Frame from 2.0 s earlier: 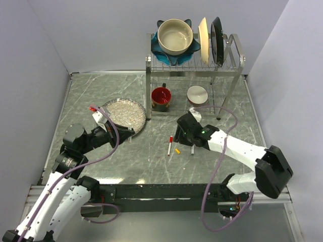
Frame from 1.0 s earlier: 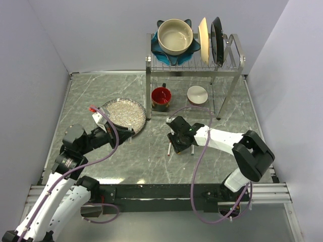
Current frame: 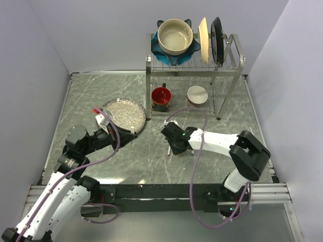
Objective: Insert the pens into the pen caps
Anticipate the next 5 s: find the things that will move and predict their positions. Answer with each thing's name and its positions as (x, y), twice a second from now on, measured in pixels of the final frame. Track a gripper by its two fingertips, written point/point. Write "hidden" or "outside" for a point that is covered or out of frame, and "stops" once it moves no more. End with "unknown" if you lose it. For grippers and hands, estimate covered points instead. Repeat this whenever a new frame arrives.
white pen with yellow tip: (133, 136) (139, 145) (146, 149) (148, 151) (148, 151) (148, 151) (148, 151) (148, 155) (146, 151) (145, 155) (145, 156)
yellow pen cap: hidden hidden (149, 129) (148, 131) (148, 132) (148, 134) (148, 138) (149, 142) (146, 138) (144, 145) hidden
robot's left gripper: (136, 134)/(137, 135) (143, 145)/(143, 145) (152, 151)/(152, 152) (152, 151)/(152, 151) (152, 151)/(152, 151) (152, 151)/(152, 151) (152, 151)/(152, 151) (152, 154)/(152, 155) (150, 150)/(150, 151) (149, 154)/(149, 154) (149, 154)/(149, 155)
robot's right gripper: (176, 152)/(178, 151) (164, 131)/(165, 131) (151, 128)/(152, 128) (148, 130)/(149, 130) (148, 131)/(149, 130) (148, 133)/(149, 133) (147, 138)/(149, 138) (148, 143)/(150, 142) (141, 146)/(150, 144) (142, 137)/(152, 133) (138, 135)/(146, 132)

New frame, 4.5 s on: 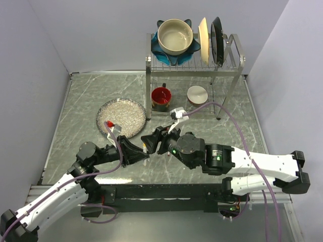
white pen with yellow tip: (145, 156) (145, 156) (145, 156) (148, 157) (149, 159) (150, 161) (148, 161) (146, 160) (144, 159) (143, 154) (143, 149)
yellow pen cap: (144, 146) hidden (145, 146) (148, 147) (150, 149) (150, 151) (148, 151) hidden hidden (144, 148) hidden
robot's left gripper: (149, 154)/(149, 154) (149, 154)/(149, 155) (149, 154)/(149, 154) (152, 154)/(152, 155) (153, 157)/(153, 158) (152, 160)/(152, 160) (151, 159)/(151, 160) (146, 157)/(146, 158) (147, 156)/(147, 156) (146, 149)/(146, 150) (145, 142)/(145, 142)
robot's right gripper: (142, 136)/(152, 133) (138, 136)/(146, 133) (142, 136)/(142, 136) (147, 139)/(147, 139) (150, 142)/(151, 142) (149, 145)/(150, 145) (145, 146)/(146, 146) (143, 145)/(144, 145) (142, 142)/(143, 142) (141, 134)/(143, 134) (139, 128)/(141, 128)

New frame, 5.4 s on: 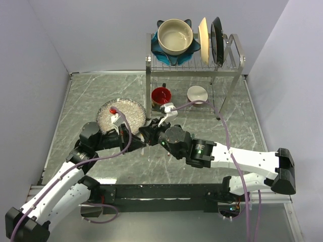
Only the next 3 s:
white pen with yellow tip: (142, 145) (142, 150) (138, 126) (151, 143) (157, 147) stops
yellow pen cap: hidden (143, 141) (136, 115) (151, 132) (156, 138) hidden (156, 139)
robot's left gripper: (145, 142)/(145, 142) (146, 150)/(146, 150) (140, 126)/(141, 127) (152, 141)/(153, 141) (157, 147)/(160, 146) (148, 142)/(162, 142) (136, 131)/(146, 141)
robot's right gripper: (140, 130)/(141, 129) (143, 137)/(144, 137) (147, 145)/(155, 142) (165, 149)/(178, 145) (171, 149)/(185, 146) (174, 151)/(189, 147) (177, 148)/(191, 145)

